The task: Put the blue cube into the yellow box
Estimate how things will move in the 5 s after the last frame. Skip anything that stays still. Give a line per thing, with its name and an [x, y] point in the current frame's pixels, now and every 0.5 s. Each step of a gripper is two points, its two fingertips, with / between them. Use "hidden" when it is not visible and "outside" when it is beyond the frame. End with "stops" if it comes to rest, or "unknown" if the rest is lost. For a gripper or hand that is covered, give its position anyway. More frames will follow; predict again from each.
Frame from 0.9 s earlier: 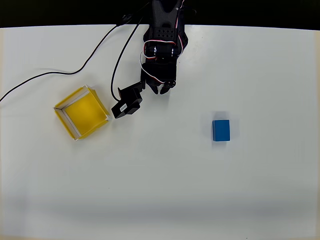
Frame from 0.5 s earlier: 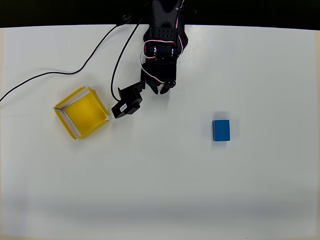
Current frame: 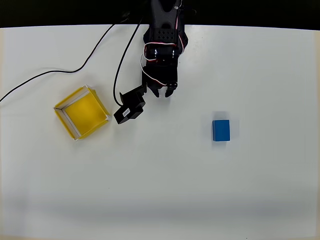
blue cube: [221, 130] [221, 130] hidden hidden [221, 130] [221, 130] hidden [182, 154] [114, 140] [74, 119] [70, 116]
gripper: [159, 97]/[164, 97] [171, 129]/[189, 130] [187, 135]/[218, 138] [201, 135]/[231, 138] [208, 130]/[236, 132] [211, 131]/[228, 131] [211, 130]/[224, 130] [177, 150]/[191, 151] [108, 138]/[121, 144] [68, 118]/[79, 128] [64, 114]/[74, 124]

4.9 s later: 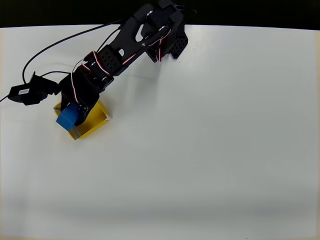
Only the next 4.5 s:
blue cube: [68, 116] [78, 114] [87, 121] stops
gripper: [62, 114]/[72, 124] [74, 111]/[83, 120] [69, 114]/[87, 131] [99, 130]/[107, 135] [151, 117]/[151, 117] [155, 109]/[155, 109] [157, 93]/[157, 93] stops

